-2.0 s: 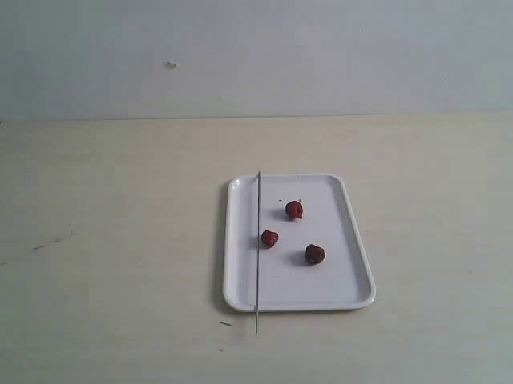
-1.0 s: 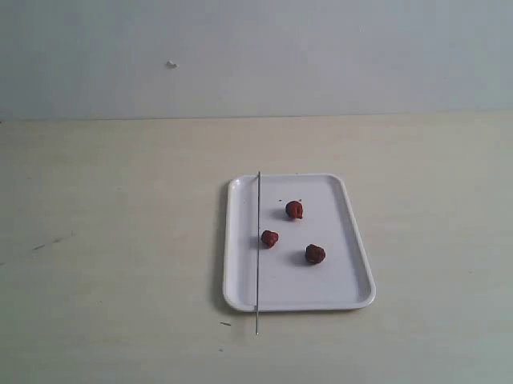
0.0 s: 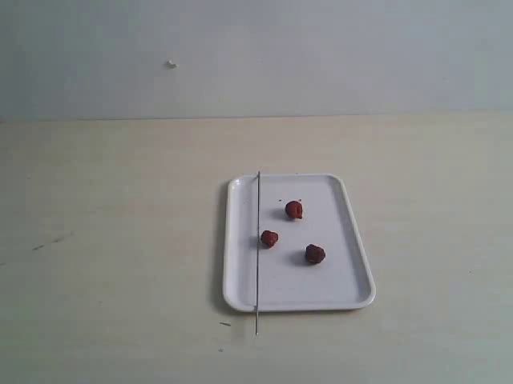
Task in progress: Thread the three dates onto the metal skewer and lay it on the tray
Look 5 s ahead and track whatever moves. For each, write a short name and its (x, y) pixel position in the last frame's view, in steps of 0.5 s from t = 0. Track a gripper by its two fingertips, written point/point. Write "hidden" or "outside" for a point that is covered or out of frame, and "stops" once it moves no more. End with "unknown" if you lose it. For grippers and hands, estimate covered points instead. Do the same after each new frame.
thin metal skewer: (258, 253) (258, 253) (258, 253) (258, 253) (258, 253) (258, 253) (258, 253) (257, 250) (241, 234) (184, 208) (151, 231)
small wrinkled red date: (269, 238) (269, 238) (269, 238) (269, 238) (269, 238) hidden hidden hidden (280, 242) stops
robot's left gripper: outside outside (142, 188)/(143, 188) (222, 229)/(250, 234) (242, 256)/(272, 259) (247, 274)/(277, 276) (248, 274)/(278, 276) (260, 279)/(262, 279) (252, 247)/(254, 247) (125, 236)/(127, 238) (92, 241)/(93, 243)

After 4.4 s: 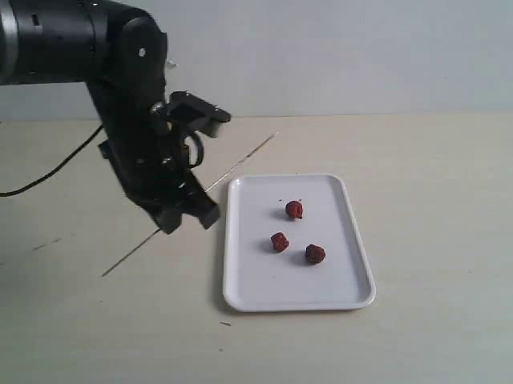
thin metal skewer: (190, 204) (158, 226) (126, 249) (116, 256) (113, 262) (110, 267) (111, 265) (114, 263) stops
robot's left gripper: (173, 226)/(175, 227) (90, 240)/(91, 242) (80, 275)/(80, 277) (87, 273)/(88, 275) (75, 284)/(75, 286) (74, 285)/(74, 287) (78, 283)/(78, 285) stops
robot's right gripper: outside outside outside outside (353, 156)/(355, 155) (286, 179)/(309, 162) (278, 204)/(301, 187) (277, 210)/(300, 194) (280, 220)/(303, 204) (284, 228)/(307, 212) (284, 228)/(307, 211)

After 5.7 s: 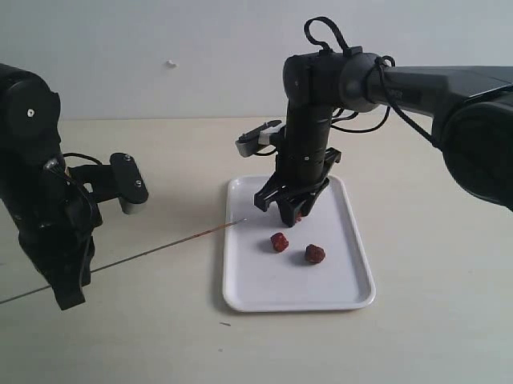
thin metal skewer: (117, 262) (119, 259) (130, 258) (158, 251) (193, 241) (212, 229) (227, 217) (232, 202) (227, 184) stops
robot's left gripper: (83, 282)/(83, 284) (87, 277)/(87, 279) (94, 279)/(94, 280) (136, 270)/(137, 272) (182, 280)/(183, 280) (217, 275)/(218, 275) (237, 253)/(239, 253) (234, 247)/(236, 247) (237, 220)/(238, 220) (233, 217)/(234, 216) (236, 204)/(238, 204)
robot's right gripper: (287, 225)/(303, 214) (289, 224)/(302, 215) (286, 210)/(300, 202) (255, 167)/(271, 168) (220, 110)/(234, 116) (223, 74)/(233, 83) (225, 49)/(230, 64) (224, 36)/(229, 52) stops

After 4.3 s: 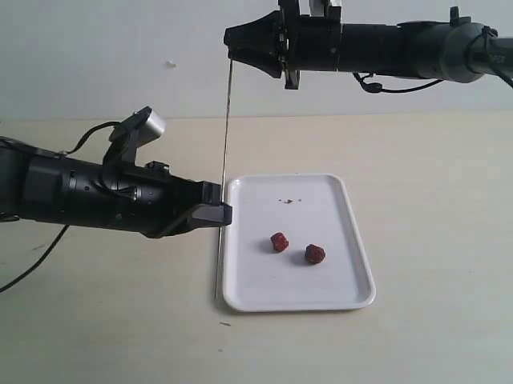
thin metal skewer: (224, 177) (227, 179) (230, 181) (235, 183) (241, 185) (246, 186) (236, 176) (231, 172) (231, 168) stops
robot's left gripper: (230, 217)/(232, 217) (235, 210)/(236, 210) (237, 217)/(238, 217) (238, 223)/(239, 223) (246, 224)/(247, 224) (252, 225)/(253, 225) (232, 211)/(233, 210) (239, 211)/(240, 210) (237, 205)/(238, 204) stops

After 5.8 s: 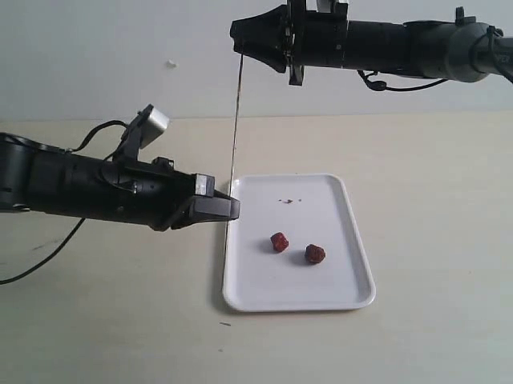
thin metal skewer: (232, 173) (237, 177) (234, 172) (236, 158) (235, 157) (233, 157) (234, 140) (240, 101) (241, 89) (240, 93) (148, 181)
robot's left gripper: (238, 211)/(239, 210) (243, 217)/(244, 217) (241, 212)/(242, 212) (244, 199)/(245, 199) (241, 199)/(242, 199) (239, 199)/(240, 199) (241, 185)/(242, 185) (248, 142)/(249, 141) (245, 122)/(246, 122) (236, 134)/(238, 134) (126, 210)/(126, 211)
robot's right gripper: (229, 28)/(233, 43) (229, 28)/(233, 43) (229, 28)/(233, 43) (229, 28)/(233, 44) (229, 28)/(233, 44) (229, 28)/(233, 43) (229, 33)/(233, 47) (230, 23)/(233, 37) (231, 22)/(234, 36) (231, 28)/(241, 56) (295, 91)/(316, 91)

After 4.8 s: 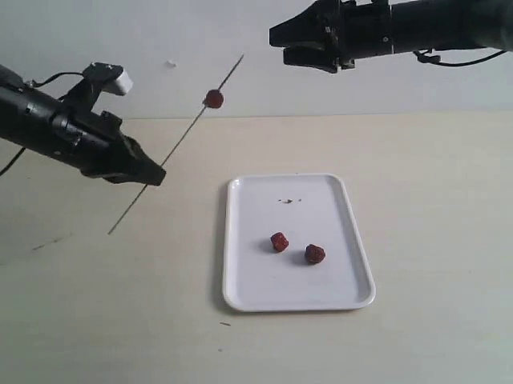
thin metal skewer: (176, 145) (107, 235) (127, 213) (110, 184) (95, 178) (95, 178) (95, 178) (95, 178) (96, 178) (96, 178) (102, 180)
round red date: (213, 99) (170, 212) (188, 189) (165, 149) (148, 141) stops
robot's left gripper: (164, 178)/(165, 178) (80, 252)/(81, 253) (99, 232)/(99, 234) (88, 204)/(89, 205) (75, 201)/(76, 202) (75, 201)/(76, 202) (75, 201)/(76, 202) (75, 201)/(76, 202) (75, 201)/(76, 202) (76, 201)/(77, 202) (84, 201)/(85, 202)
robot's right gripper: (268, 37)/(282, 57) (341, 155)/(366, 139) (317, 219)/(335, 194) (303, 265)/(316, 234) (284, 244)/(275, 207) (282, 255)/(267, 220) (287, 263)/(270, 229) (288, 266)/(274, 240) (285, 262)/(277, 244) (281, 260)/(280, 243) (250, 195)/(265, 184)

